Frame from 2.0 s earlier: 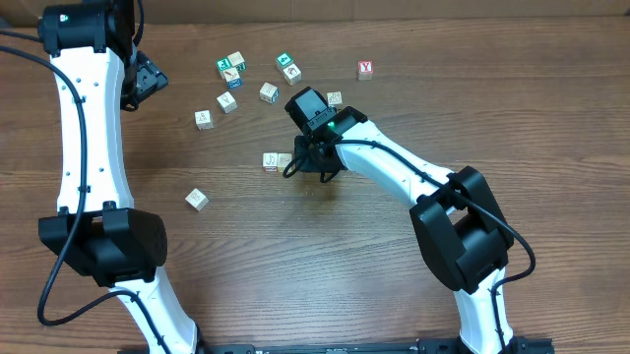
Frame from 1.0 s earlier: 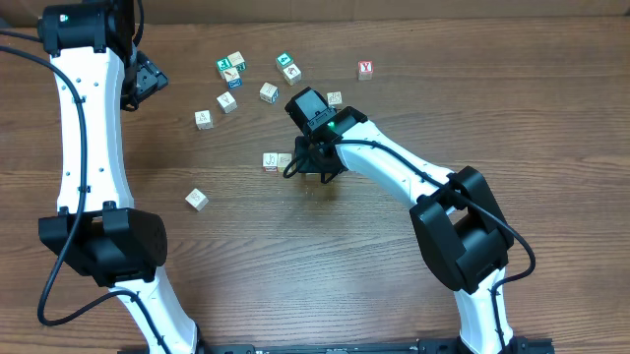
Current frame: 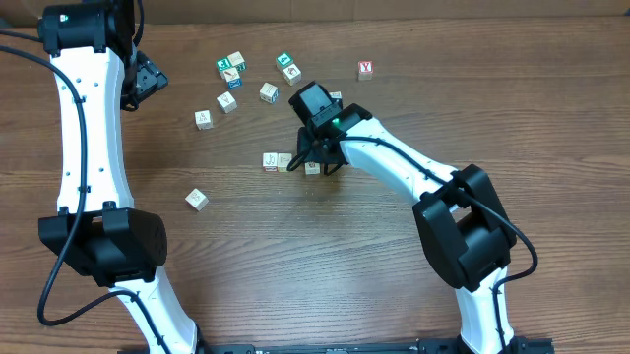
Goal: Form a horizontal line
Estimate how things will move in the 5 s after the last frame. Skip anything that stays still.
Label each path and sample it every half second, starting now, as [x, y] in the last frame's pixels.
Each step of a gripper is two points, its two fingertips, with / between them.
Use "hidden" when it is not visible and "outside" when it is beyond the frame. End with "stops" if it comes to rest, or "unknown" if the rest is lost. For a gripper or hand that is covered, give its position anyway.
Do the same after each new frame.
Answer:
robot's right gripper: [307, 150]/[332, 150] [324, 149]/[343, 151] [334, 157]/[340, 158] [330, 164]/[330, 164] [324, 164]/[324, 164] [320, 162]/[320, 162] [323, 170]/[323, 170] [321, 172]/[321, 172] [318, 170]/[319, 170] [322, 167]/[322, 168] [324, 163]/[324, 163]

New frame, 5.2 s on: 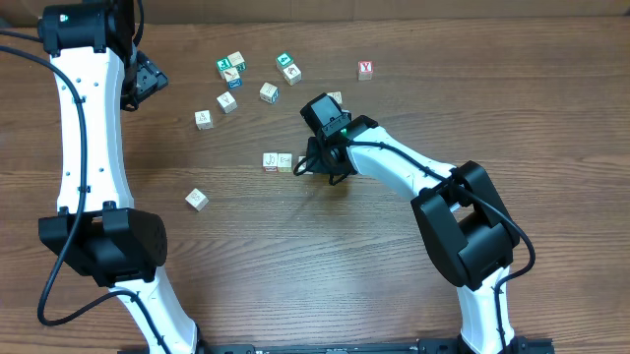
robot's right gripper: [324, 162]/[324, 162] [322, 162]/[322, 162] [317, 162]/[317, 162] [316, 165]/[317, 165] [318, 169]/[318, 169] [318, 168]/[318, 168] [321, 171]/[321, 171] stops

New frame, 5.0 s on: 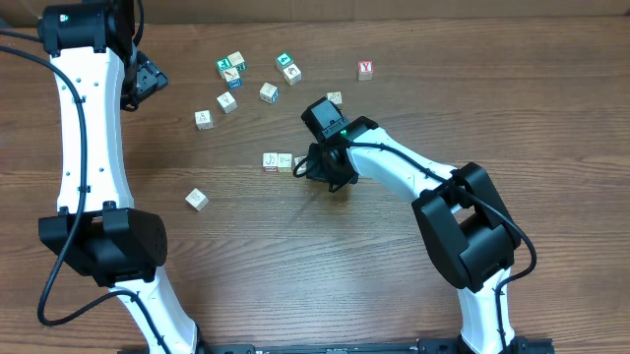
robot's right gripper: [324, 175]/[324, 175] [324, 175]/[324, 175] [324, 175]/[324, 175] [324, 175]/[324, 175] [324, 176]/[324, 176] [320, 176]/[320, 176] [311, 175]/[311, 175] [314, 168]/[314, 168] [313, 164]/[313, 164] [316, 163]/[316, 163] [315, 180]/[315, 180]

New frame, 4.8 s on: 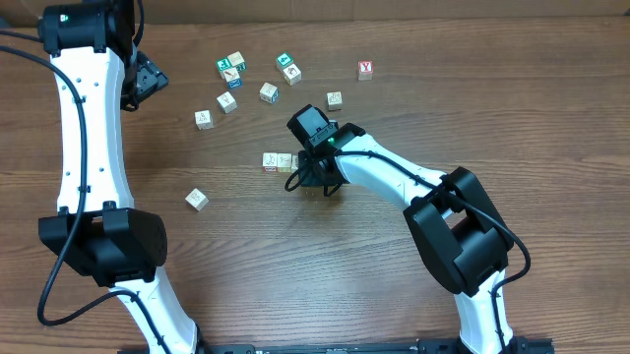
robot's right gripper: [317, 175]/[317, 175] [312, 187]/[312, 187] [308, 183]/[308, 183] [305, 179]/[305, 179] [305, 179]/[305, 179] [304, 178]/[304, 178] [304, 179]/[304, 179] [300, 177]/[300, 177] [299, 177]/[299, 177] [304, 184]/[304, 184] [319, 182]/[319, 182]

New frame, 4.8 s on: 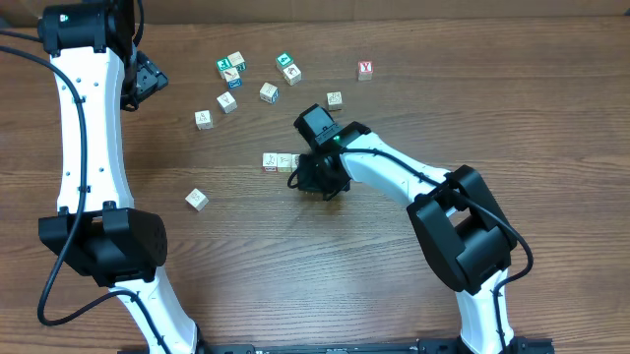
robot's right gripper: [312, 186]/[312, 186] [324, 179]/[324, 179] [326, 176]/[326, 176] [327, 176]/[327, 176] [326, 175]/[326, 175] [326, 175]/[327, 175] [326, 175]/[327, 175] [326, 175]/[327, 175] [326, 175]/[327, 175] [326, 174]/[327, 175] [327, 118]/[329, 119]

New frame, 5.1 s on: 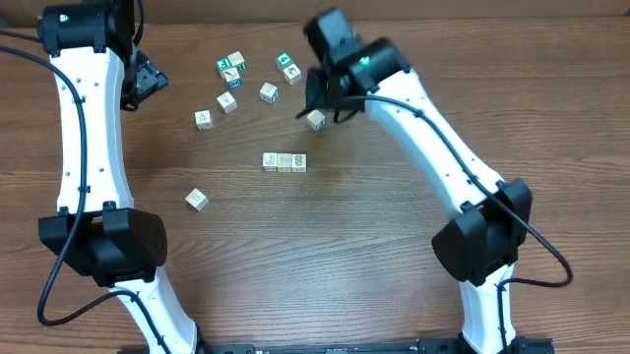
cream wooden picture block: hidden [335, 100] [335, 100] [335, 100] hidden hidden [352, 157] [345, 163] stops
robot's right gripper: [321, 92]/[328, 92] [318, 70]/[348, 71] [334, 87]/[360, 87] [333, 99]/[347, 98] [350, 98]/[359, 98] [358, 117]/[368, 117] [352, 159]/[362, 160] [343, 162]/[352, 164] [339, 164]/[356, 167] [335, 148]/[356, 150] [334, 131]/[334, 131]

